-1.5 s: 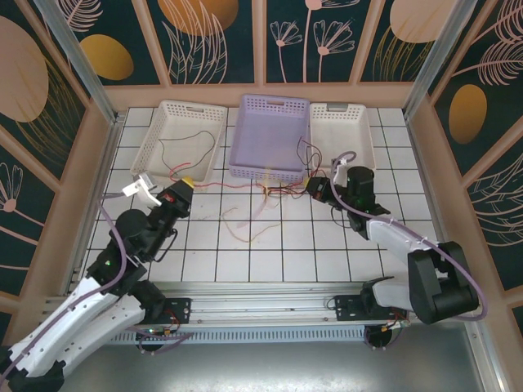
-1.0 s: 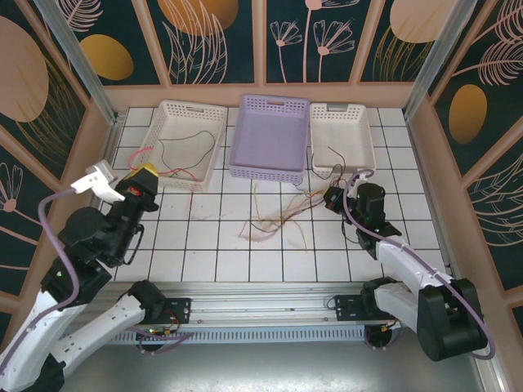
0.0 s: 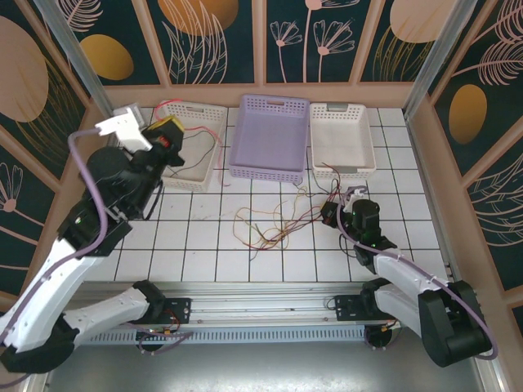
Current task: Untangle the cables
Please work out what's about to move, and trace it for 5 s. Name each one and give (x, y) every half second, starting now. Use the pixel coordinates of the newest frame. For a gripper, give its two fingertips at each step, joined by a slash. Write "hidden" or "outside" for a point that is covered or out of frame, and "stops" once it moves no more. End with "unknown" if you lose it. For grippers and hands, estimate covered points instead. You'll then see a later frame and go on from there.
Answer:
red cable: (200, 133) (236, 127) (272, 121) (283, 135) (286, 143) (279, 141) (275, 139) stops
robot's left gripper: (174, 118)/(174, 118) (231, 85)/(231, 85) (256, 84)/(256, 84) (268, 120)/(268, 120) (271, 136)/(271, 136) (264, 141)/(276, 138) (250, 133)/(270, 129) (247, 195)/(267, 195) (253, 216)/(273, 217) (260, 225)/(266, 225) (254, 213)/(254, 213)

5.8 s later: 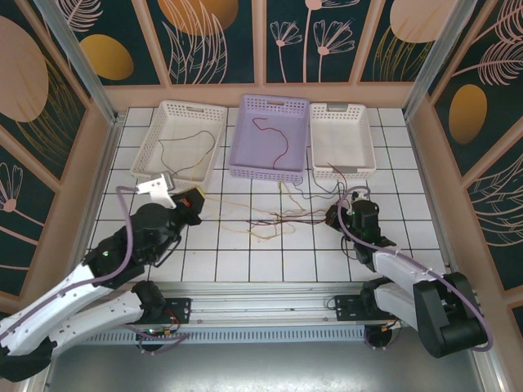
yellow cable: (237, 203) (185, 193) (128, 183) (127, 177) (185, 182) (227, 187) (244, 184) (248, 185) (250, 194) (266, 195) (278, 166)
yellow cable: (253, 220) (207, 220) (158, 220) (141, 223) (180, 228) (210, 231) (212, 232) (212, 232) (212, 232) (210, 233) (208, 234)
red cable: (309, 212) (308, 214) (308, 217) (298, 219) (284, 220) stops
red cable: (315, 217) (317, 219) (319, 220) (311, 220) (298, 218) stops
black cable: (309, 207) (310, 209) (310, 211) (303, 213) (290, 215) (286, 217) stops
black cable: (312, 213) (312, 219) (312, 226) (307, 230) (298, 232) stops
robot's left gripper: (199, 188)/(199, 188) (146, 170)/(146, 170) (102, 160)/(102, 160) (110, 148)/(110, 148) (181, 151)/(181, 151) (219, 161)/(219, 161) (239, 160)/(239, 160) (247, 165)/(247, 165) (239, 171)/(242, 171) (220, 194)/(236, 193) (212, 218)/(227, 215)
robot's right gripper: (330, 209)/(330, 209) (330, 211)/(330, 211) (329, 211)/(329, 211) (329, 212)/(329, 212) (304, 207)/(307, 207) (292, 206)/(302, 204) (271, 226)/(279, 213) (252, 219)/(261, 207) (253, 204)/(253, 204) (265, 194)/(265, 194) (285, 141)/(285, 141)

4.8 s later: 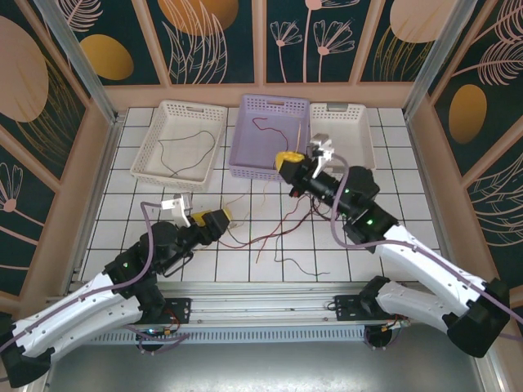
yellow cable: (274, 176) (286, 147) (316, 92) (328, 87) (352, 82) (364, 94) (328, 131) (328, 132) (330, 138) (334, 139) (336, 139)
robot's left gripper: (212, 212)/(228, 210) (215, 224)/(230, 221) (216, 232)/(231, 228) (219, 233)/(234, 230) (218, 234)/(232, 230) (223, 234)/(236, 231) (228, 232)/(236, 230) stops
robot's right gripper: (278, 156)/(278, 156) (296, 112)/(296, 112) (324, 49)/(324, 49) (344, 19)/(344, 19) (383, 6)/(383, 6) (398, 13)/(398, 13) (353, 65)/(353, 65) (353, 70)/(353, 70) (354, 99)/(354, 100) (369, 120)/(369, 120) (354, 130)/(354, 130)

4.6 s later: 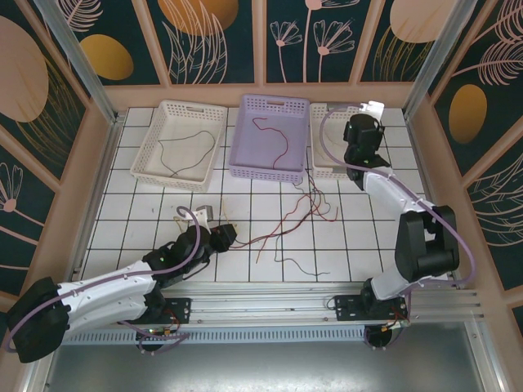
yellow cable: (208, 234) (208, 234) (208, 234) (208, 234) (208, 234) (208, 234) (208, 234) (211, 243) (239, 176) (304, 145) (333, 145)
robot's left gripper: (229, 228)/(234, 227) (229, 229)/(234, 228) (229, 230)/(234, 228) (226, 229)/(235, 227) (195, 217)/(218, 210) (144, 208)/(172, 195) (131, 211)/(159, 197) (134, 210)/(164, 197) (136, 210)/(167, 198) (139, 209)/(170, 198) (143, 209)/(175, 198)
robot's right gripper: (368, 120)/(368, 120) (352, 132)/(352, 132) (341, 136)/(348, 138) (331, 127)/(343, 129) (268, 182)/(281, 178) (225, 238)/(244, 223) (222, 223)/(236, 215) (234, 217)/(235, 216) (269, 166)/(269, 166) (346, 139)/(347, 139) (377, 146)/(377, 146)

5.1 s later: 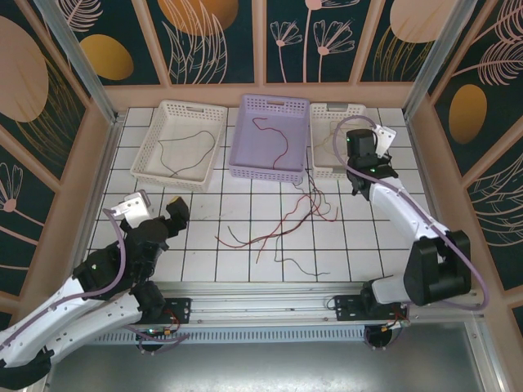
red cable: (282, 224) (282, 224) (282, 224) (282, 224) (282, 224) (282, 224) (282, 224) (280, 224) (276, 224) (261, 227) (247, 232)
red cable: (297, 216) (297, 216) (297, 216) (297, 216) (297, 216) (297, 216) (297, 216) (297, 217) (294, 220) (283, 224) (271, 230)
black cable: (288, 219) (288, 219) (288, 219) (288, 219) (288, 219) (288, 219) (288, 219) (286, 218) (283, 216) (270, 216) (258, 217)
black cable: (298, 232) (298, 232) (298, 232) (298, 232) (298, 232) (298, 232) (298, 232) (297, 232) (293, 232) (278, 233) (262, 236)
robot's left gripper: (145, 209)/(177, 199) (150, 211)/(180, 201) (153, 211)/(183, 201) (155, 211)/(185, 202) (164, 213)/(194, 206) (200, 220)/(229, 219) (206, 224)/(234, 223) (211, 226)/(239, 225) (219, 226)/(245, 224) (235, 224)/(256, 224) (248, 223)/(263, 228)
robot's right gripper: (376, 152)/(376, 152) (367, 149)/(367, 149) (353, 153)/(354, 154) (348, 142)/(362, 146) (330, 126)/(352, 131) (298, 206)/(315, 206) (300, 215)/(311, 216) (304, 214)/(312, 214) (293, 204)/(293, 204) (272, 203)/(272, 203) (257, 203)/(257, 203)

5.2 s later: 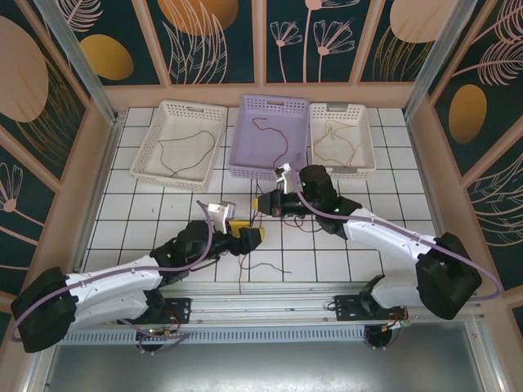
red cable: (241, 234) (237, 237) (232, 240) (226, 242) (220, 243) (221, 238) (224, 232) (227, 226) (228, 222) (227, 220) (225, 218)
red cable: (266, 233) (264, 235) (261, 236) (259, 237) stops
black cable: (253, 217) (250, 218) (246, 219) (242, 219) (238, 219) (239, 215) (241, 210) (243, 205) stops
black cable: (256, 237) (252, 238) (249, 240) (244, 241) (238, 243) (236, 239) (235, 235) (234, 230) (233, 226) stops
robot's left gripper: (249, 224)/(263, 230) (245, 218)/(255, 221) (247, 223)/(254, 225) (249, 223)/(249, 223) (234, 212)/(234, 212) (229, 196)/(229, 196) (228, 193)/(228, 193) (225, 191)/(225, 191) (222, 185)/(222, 185) (220, 184)/(220, 184) (217, 184)/(217, 184)
robot's right gripper: (253, 204)/(253, 204) (250, 212)/(250, 212) (245, 211)/(245, 211) (244, 210)/(246, 211) (266, 201)/(272, 202) (249, 245)/(254, 241) (244, 244)/(248, 239) (249, 242)/(253, 238) (236, 261)/(239, 253) (230, 262)/(237, 254) (227, 260)/(238, 250)

